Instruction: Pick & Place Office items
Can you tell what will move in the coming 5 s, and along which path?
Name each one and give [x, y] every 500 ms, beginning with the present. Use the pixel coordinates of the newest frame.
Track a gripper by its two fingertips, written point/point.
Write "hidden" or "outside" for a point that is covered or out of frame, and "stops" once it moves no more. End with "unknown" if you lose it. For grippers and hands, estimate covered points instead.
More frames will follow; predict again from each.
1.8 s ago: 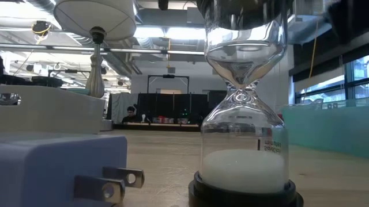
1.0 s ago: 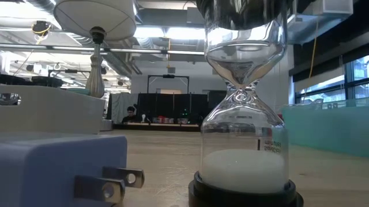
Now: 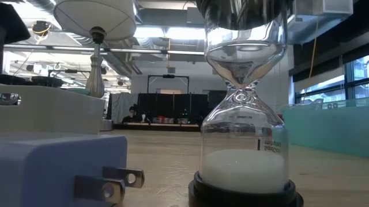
robot's left gripper: outside outside outside [154, 5]/outside outside outside outside outside outside outside outside
robot's right gripper: outside outside outside outside outside outside outside outside outside outside [358, 52]/[346, 61]

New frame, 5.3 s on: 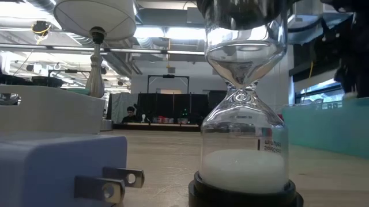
robot's right gripper: [367, 103]/[360, 106] [343, 117]/[341, 119] [339, 116]/[339, 119] [345, 98]/[344, 105] outside/[344, 10] outside outside outside outside outside outside

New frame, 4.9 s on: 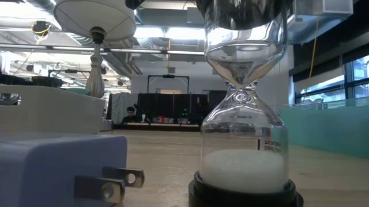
small red item: hidden hidden [359, 26] [360, 73] hidden hidden hidden hidden hidden hidden hidden
robot's left gripper: outside outside outside outside outside outside outside outside outside [32, 6]/outside [88, 114]/outside
robot's right gripper: outside outside outside/[353, 1] outside outside outside [364, 86]/[359, 91] [329, 34]/[326, 50] [325, 29]/[325, 47] [326, 28]/[326, 47] [323, 24]/[324, 45]

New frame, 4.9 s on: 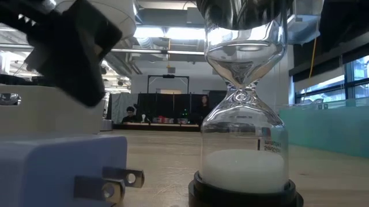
lavender plug-in charger: [65, 171] [72, 171] hidden hidden hidden hidden hidden hidden hidden hidden hidden
glass hourglass with black caps: [244, 103] [244, 103] [259, 103] [273, 103] [288, 103] stops
robot's left gripper: [91, 101]/outside [73, 185]/outside [98, 158]/outside outside [178, 5]/[187, 2] [185, 2]/[195, 1] outside outside outside [197, 3]/outside [196, 5]/outside
robot's right gripper: [323, 25]/[325, 45] [321, 24]/[322, 44] [321, 23]/[322, 44] [304, 3]/[311, 33] outside/[238, 6] outside/[217, 9] outside/[208, 2] outside outside/[248, 0] outside outside

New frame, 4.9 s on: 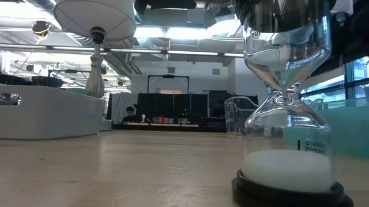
glass hourglass with black caps: [288, 103] [288, 103] [288, 103] [288, 103] [288, 103] [288, 103] [288, 103] [289, 103] [292, 103] [294, 103] [286, 71]
robot's left gripper: [196, 5]/outside [197, 5]/outside outside outside outside [258, 9]/outside [263, 35]/outside [287, 17]/outside [310, 23]/outside [312, 17]/outside [296, 6]/outside
robot's right gripper: outside [352, 107]/[357, 110] [345, 101]/[356, 108] [324, 38]/[332, 58] [320, 15]/[325, 41] [315, 16]/[321, 41] stops

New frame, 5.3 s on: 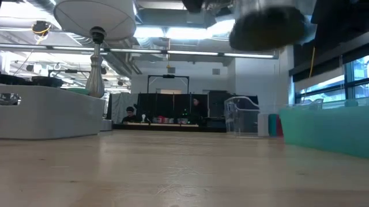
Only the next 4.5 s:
glass hourglass with black caps: [271, 23] [194, 10] [121, 1] [76, 10] [72, 34] [81, 48] [89, 43] [94, 40] stops
robot's left gripper: outside outside outside outside [85, 22]/[93, 13] [83, 46]/[94, 42] [93, 32]/[105, 25] stops
robot's right gripper: [315, 16]/[318, 41] [316, 17]/[313, 40] [304, 21]/[301, 38] [295, 33]/[294, 42] [289, 34]/[291, 40] [285, 35]/[291, 41] [286, 36]/[290, 42] [282, 20]/[279, 38] [291, 16]/[281, 38] [294, 12]/[280, 37]

